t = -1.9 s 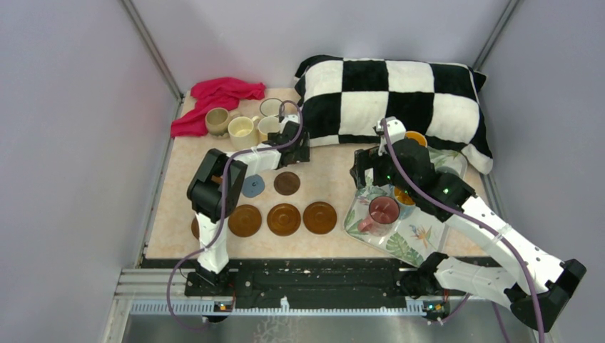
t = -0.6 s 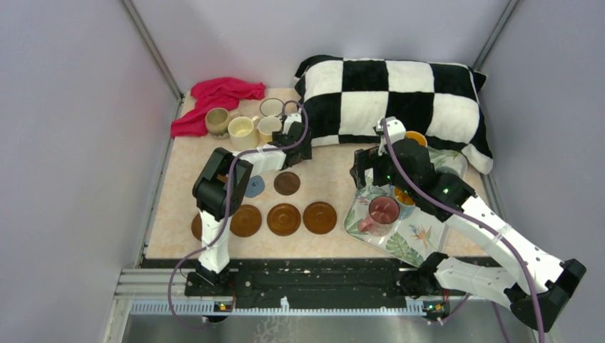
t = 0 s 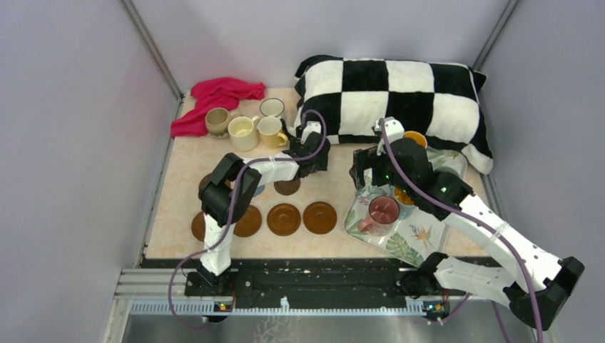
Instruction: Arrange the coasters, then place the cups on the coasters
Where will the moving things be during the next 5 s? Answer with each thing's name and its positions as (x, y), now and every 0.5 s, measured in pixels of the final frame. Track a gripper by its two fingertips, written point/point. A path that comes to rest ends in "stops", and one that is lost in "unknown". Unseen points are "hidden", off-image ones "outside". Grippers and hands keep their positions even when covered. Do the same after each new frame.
robot's left gripper: (300, 162)/(321, 163) (308, 174)/(330, 177) (310, 179)/(332, 183) (311, 179)/(333, 183) (312, 180)/(335, 184) (314, 179)/(338, 184) (313, 178)/(337, 182) (310, 167)/(335, 171) (307, 175)/(331, 181) (323, 185)/(345, 197) (338, 198)/(358, 216)
robot's right gripper: (351, 171)/(379, 161) (350, 169)/(379, 160) (351, 169)/(380, 160) (352, 169)/(381, 160) (355, 169)/(385, 160) (356, 169)/(386, 161) (359, 168)/(389, 160) (360, 166)/(390, 158) (366, 165)/(397, 159) (377, 158)/(410, 154) (388, 152)/(422, 150)

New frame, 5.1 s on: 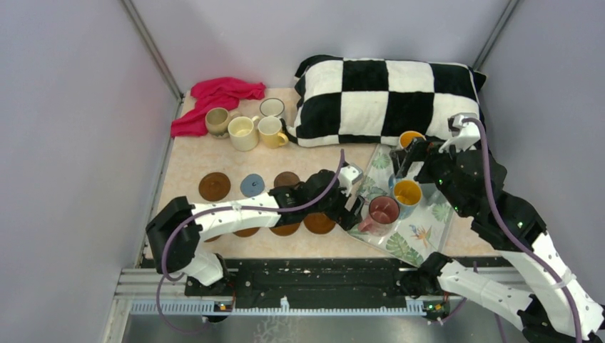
pink mug: (381, 215) (381, 215) (382, 215) (382, 215) (379, 216) (369, 205) (322, 180) (268, 159) hidden hidden hidden
robot's left gripper: (342, 202)/(361, 220) (364, 212)/(379, 230) (365, 219)/(373, 230) (368, 223)/(371, 228) (366, 223)/(369, 229) (359, 216)/(363, 221) (317, 193)/(322, 195) (265, 177)/(271, 176) (221, 176)/(227, 173) (213, 184)/(218, 181) (214, 185)/(219, 182)
robot's right gripper: (391, 151)/(425, 150) (396, 152)/(430, 152) (397, 152)/(431, 152) (397, 152)/(431, 152) (397, 152)/(431, 152) (396, 152)/(430, 152) (388, 151)/(421, 149) (368, 156)/(399, 149) stops

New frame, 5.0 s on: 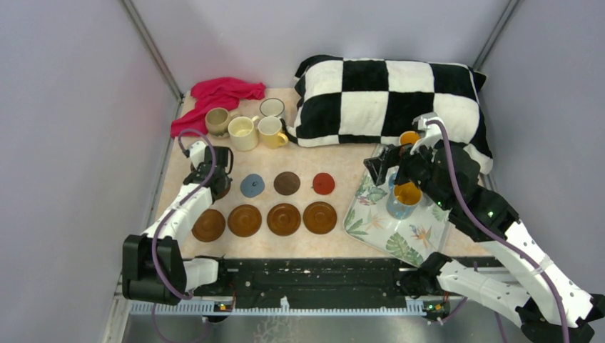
robot's left gripper: (214, 185)/(219, 182) (214, 187)/(219, 183) (208, 190)/(224, 178) (202, 181)/(225, 166) (229, 158)/(256, 151) (291, 162)/(316, 167) (330, 165)/(352, 177) (354, 162)/(373, 178) (378, 168)/(388, 191) (388, 170)/(388, 196) (395, 167)/(392, 192)
robot's right gripper: (365, 159)/(395, 150) (365, 159)/(395, 150) (365, 159)/(395, 150) (364, 160)/(393, 151) (367, 158)/(397, 151) (378, 162)/(410, 162) (390, 170)/(423, 173) (397, 174)/(430, 178) (398, 174)/(432, 177) (401, 173)/(435, 177) (403, 173)/(437, 177)

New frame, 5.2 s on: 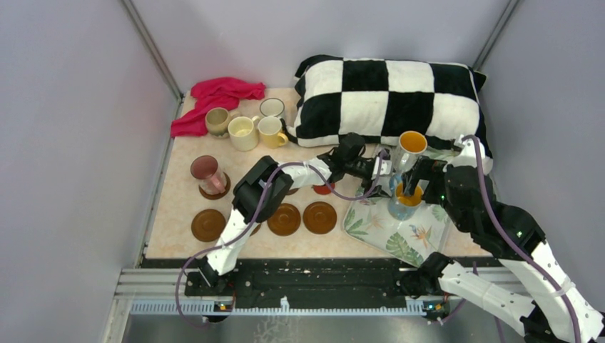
blue mug with yellow inside: (405, 200) (407, 205) (407, 208) (407, 209) (408, 211) (411, 214) (409, 212) (399, 208) (380, 200) (349, 185) (312, 175)
robot's left gripper: (396, 173)/(391, 197) (394, 191)/(387, 214) (391, 197)/(385, 220) (391, 201)/(387, 217) (396, 202)/(394, 214) (398, 208)/(397, 213) (397, 207)/(396, 212) (387, 206)/(388, 211) (370, 201)/(372, 206) (344, 183)/(348, 187) (301, 185)/(307, 187)
robot's right gripper: (403, 174)/(437, 178) (406, 175)/(440, 179) (408, 175)/(441, 179) (408, 175)/(441, 179) (408, 175)/(442, 180) (409, 176)/(442, 181) (409, 176)/(442, 181) (409, 176)/(443, 181) (407, 174)/(440, 179) (398, 172)/(431, 174) (387, 171)/(419, 172)

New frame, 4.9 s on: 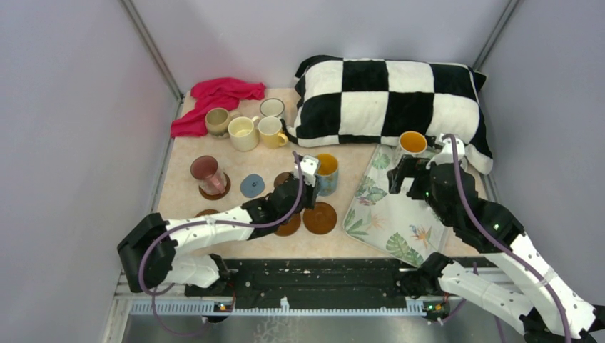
blue mug with yellow inside: (325, 174) (275, 179) (246, 194) (225, 202) (215, 207) (205, 211) (196, 216) stops
robot's left gripper: (315, 184)/(320, 186) (271, 192)/(276, 191) (244, 210)/(249, 208) (224, 216)/(229, 213) (214, 216)/(218, 212) (204, 219)/(208, 215) (203, 223)/(207, 218) (204, 223)/(208, 219) (206, 222)/(209, 217) (203, 223)/(211, 213) (198, 226)/(215, 202)
robot's right gripper: (389, 171)/(421, 173) (381, 169)/(413, 169) (376, 170)/(407, 169) stops

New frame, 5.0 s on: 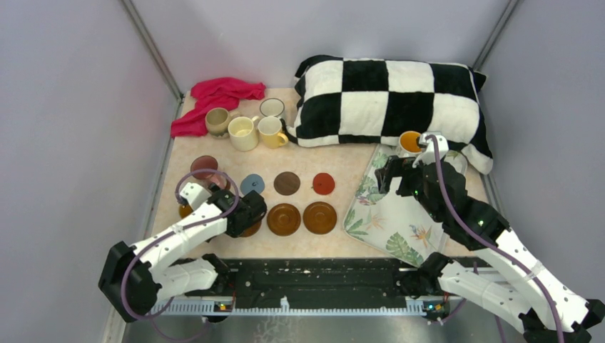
robot's left gripper: (198, 225)/(215, 201) (195, 210)/(216, 188) (224, 165)/(254, 155) (277, 145)/(305, 147) (318, 139)/(344, 146) (353, 141)/(376, 151) (383, 151)/(406, 163) (390, 161)/(408, 171) (390, 162)/(404, 168) (394, 162)/(398, 165) (393, 163)/(398, 165)
robot's right gripper: (377, 170)/(408, 167) (377, 170)/(408, 167) (377, 171)/(408, 169) (393, 165)/(427, 166) (409, 163)/(442, 168) (426, 161)/(460, 167) stops

